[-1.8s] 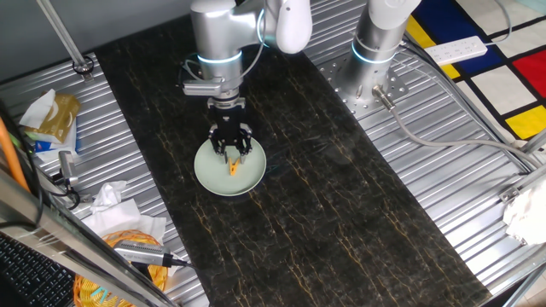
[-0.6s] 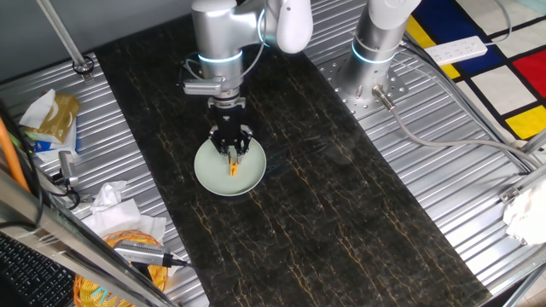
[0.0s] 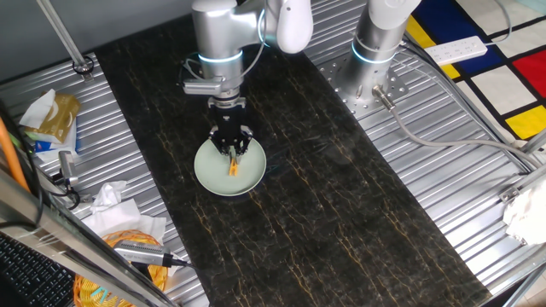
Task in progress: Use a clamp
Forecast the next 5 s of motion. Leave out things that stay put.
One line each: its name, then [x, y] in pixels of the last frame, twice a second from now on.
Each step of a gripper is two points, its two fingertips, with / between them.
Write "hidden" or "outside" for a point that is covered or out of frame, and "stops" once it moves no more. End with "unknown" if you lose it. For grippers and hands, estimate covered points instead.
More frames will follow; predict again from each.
gripper: [238, 164]/[234, 164] [238, 164]/[234, 164] [238, 162]/[234, 162] [239, 157]/[235, 157] stops

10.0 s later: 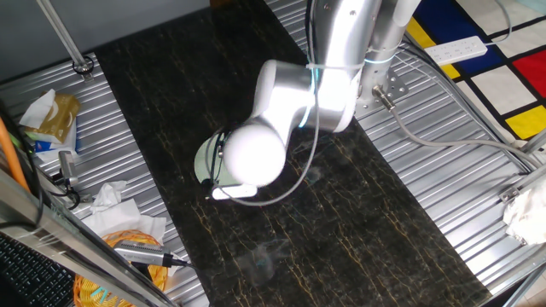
gripper: [242, 147]/[238, 147] [243, 147]/[238, 147] [242, 148]/[237, 149] [242, 148]/[237, 149] [242, 147]/[237, 148] [243, 147]/[239, 148] [249, 146]/[244, 147] [256, 143]/[252, 144] [261, 142]/[256, 143] [264, 139]/[260, 140] [266, 140]/[261, 141]

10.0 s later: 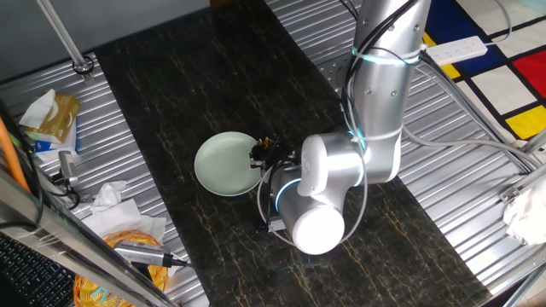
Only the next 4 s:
gripper: [267, 144]/[260, 145] [267, 143]/[260, 145] [271, 143]/[257, 145] [279, 139]/[252, 144] [280, 139]/[253, 141] [280, 139]/[255, 137] [278, 135]/[261, 131] [273, 132]/[269, 130] [271, 130]/[271, 130]

